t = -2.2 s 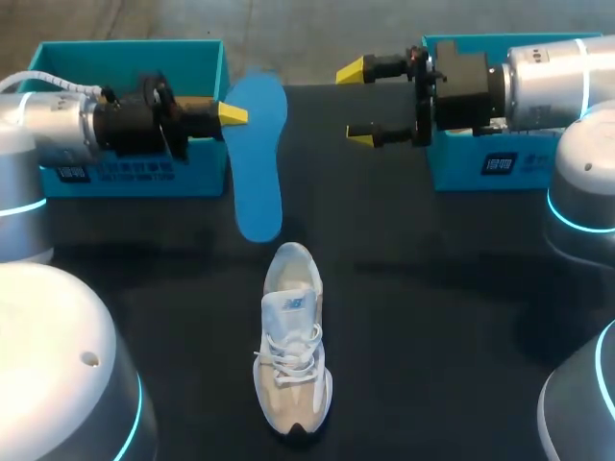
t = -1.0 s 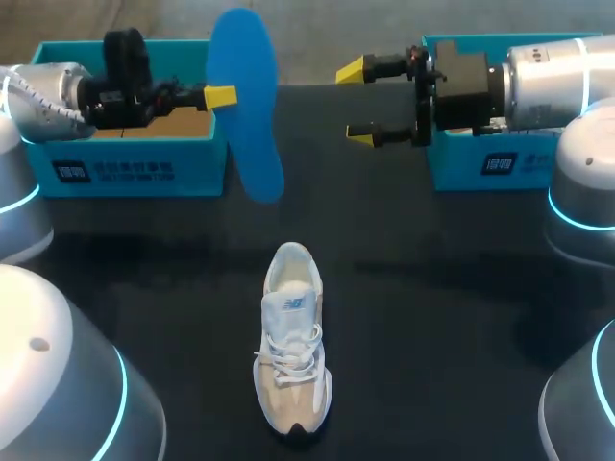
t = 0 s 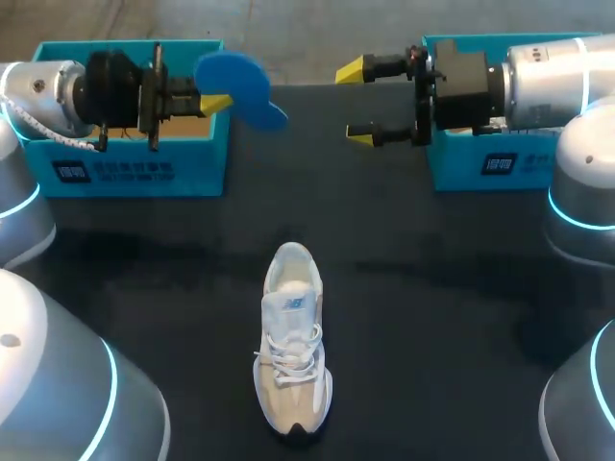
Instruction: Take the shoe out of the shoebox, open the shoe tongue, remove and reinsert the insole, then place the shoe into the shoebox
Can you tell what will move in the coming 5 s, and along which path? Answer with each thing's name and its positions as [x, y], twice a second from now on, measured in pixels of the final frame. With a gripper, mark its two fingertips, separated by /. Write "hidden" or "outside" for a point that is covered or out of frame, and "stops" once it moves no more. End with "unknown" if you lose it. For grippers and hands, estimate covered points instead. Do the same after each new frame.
black and blue insole: [238, 88] [242, 98] [247, 105] [254, 109] [262, 109] stops
robot's left gripper: [231, 92]/[231, 96] [234, 96]/[234, 100] [238, 105]/[239, 108] [246, 110]/[246, 113] [254, 112]/[254, 115] stops
robot's right gripper: [336, 80]/[346, 128] [336, 80]/[346, 128] [336, 80]/[346, 128] [336, 80]/[346, 128] [336, 80]/[346, 128] [336, 80]/[346, 128] [336, 80]/[346, 128] [333, 81]/[343, 129] [299, 74]/[311, 122] [282, 80]/[291, 114] [274, 92]/[281, 113]

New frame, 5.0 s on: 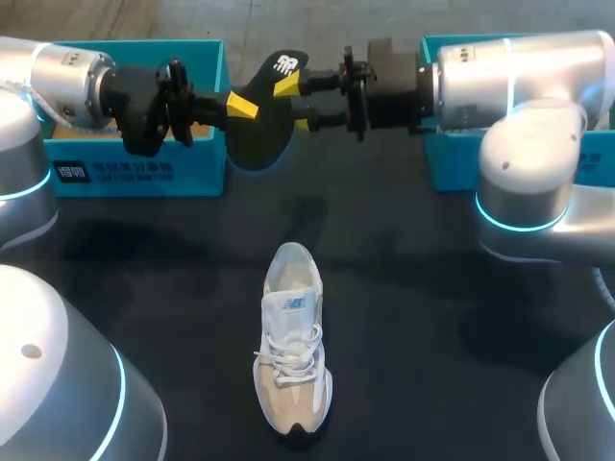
black and blue insole: [264, 112] [264, 112] [264, 112] [264, 112] [264, 112] [264, 112] [264, 112] [266, 115] [277, 125] [290, 128] [301, 130]
robot's left gripper: [255, 114]/[255, 116] [255, 113]/[256, 116] [255, 113]/[256, 116] [256, 113]/[256, 116] [256, 113]/[256, 116] [255, 113]/[256, 116] [256, 112]/[256, 121] [245, 92]/[245, 135] [215, 105]/[208, 151] [199, 127]/[179, 173] [194, 139]/[166, 185]
robot's right gripper: [274, 92]/[281, 113] [269, 103]/[275, 120] [269, 106]/[273, 118] [268, 109]/[271, 120] [264, 110]/[267, 118] [264, 113]/[264, 116] [262, 114]/[263, 117] [266, 116]/[266, 119] [277, 127]/[278, 129] [293, 136]/[293, 137] [302, 143]/[302, 143]

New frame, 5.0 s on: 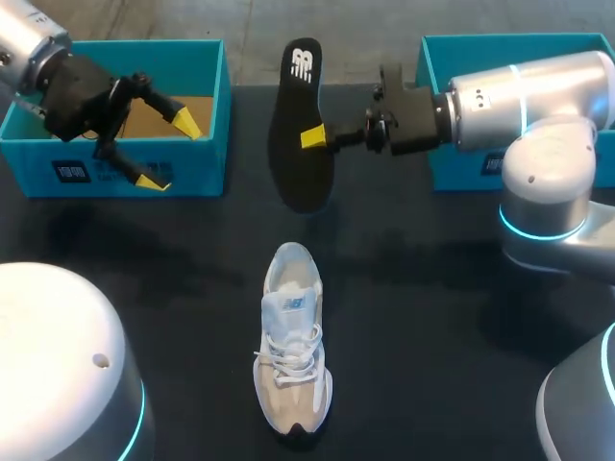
black and blue insole: [301, 130] [298, 130] [299, 130] [300, 135] [301, 145] [301, 156] [300, 163] [292, 173] [291, 179] [289, 181] [287, 183]
robot's left gripper: [194, 139]/[166, 185] [189, 148]/[158, 192] [189, 150]/[157, 193] [221, 163]/[185, 204] [230, 185]/[194, 226] [236, 192]/[199, 232] [237, 188]/[200, 228] [243, 204]/[212, 247] [251, 220]/[220, 263] [254, 228]/[222, 269] [256, 230]/[223, 271]
robot's right gripper: [302, 143]/[302, 143] [299, 141]/[299, 142] [298, 140]/[299, 141] [304, 159]/[304, 160] [307, 172]/[308, 172] [302, 181]/[303, 181] [302, 182]/[303, 182] [292, 197]/[292, 197] [291, 204]/[292, 203] [289, 207]/[289, 207] [288, 210]/[289, 209]

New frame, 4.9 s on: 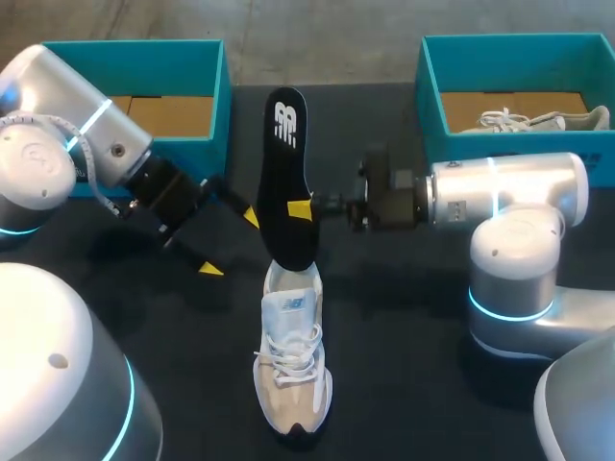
black and blue insole: [287, 182] [286, 187] [284, 187] [278, 190] [272, 192] [268, 194] [267, 199] [268, 202] [271, 202] [275, 203] [280, 202]
robot's right gripper: [288, 209]/[289, 207] [287, 213]/[288, 212] [286, 213]/[286, 212] [280, 218]/[280, 217] [274, 217]/[274, 216] [271, 220]/[271, 219] [270, 225]/[270, 224] [271, 229]/[271, 228] [274, 228]/[274, 227] [278, 230]/[278, 229] [283, 227]/[283, 226]

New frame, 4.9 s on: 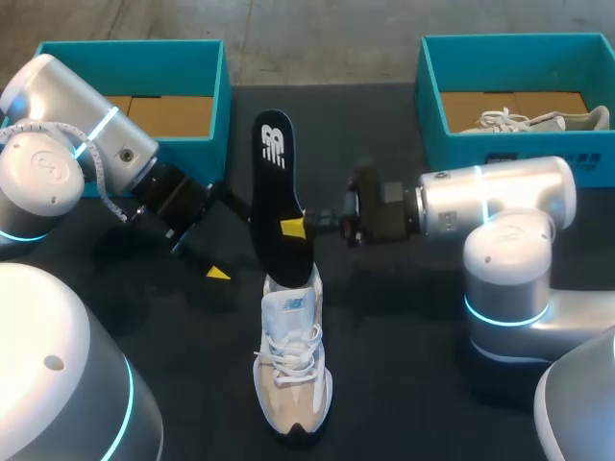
black and blue insole: [280, 202] [284, 206] [286, 211] [287, 216] [287, 221] [284, 225] [287, 227] [288, 230] [288, 234] [287, 239] [287, 244]
robot's right gripper: [282, 227]/[282, 226] [286, 230]/[286, 229] [288, 234]/[289, 234] [289, 239]/[290, 238] [289, 242]/[289, 241] [286, 246]/[286, 245] [287, 246]/[288, 246] [290, 249]/[290, 248] [288, 253]/[288, 252] [288, 257]/[288, 256] [288, 262]/[289, 261]

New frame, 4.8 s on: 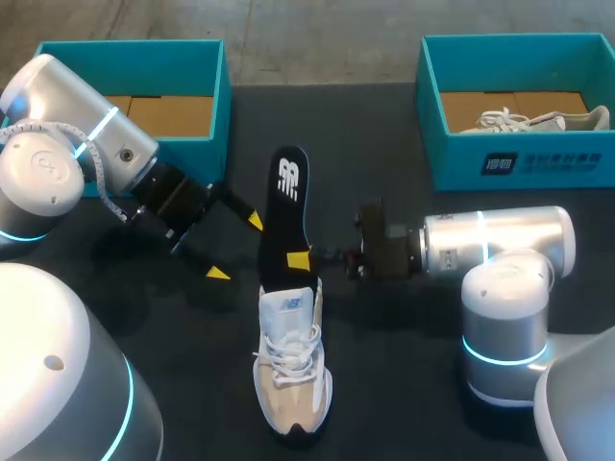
black and blue insole: [287, 242] [287, 246] [287, 251] [286, 256] [285, 264] [284, 268] [284, 273] [284, 275] [286, 272] stops
robot's right gripper: [288, 261]/[289, 260] [288, 265]/[288, 264] [287, 271]/[288, 270] [287, 274]/[288, 273] [287, 284]/[287, 283] [287, 287]/[288, 287] [287, 294]/[287, 294] [289, 292]/[289, 292] [288, 290]/[288, 290] [286, 285]/[288, 283] [286, 277]/[288, 273]

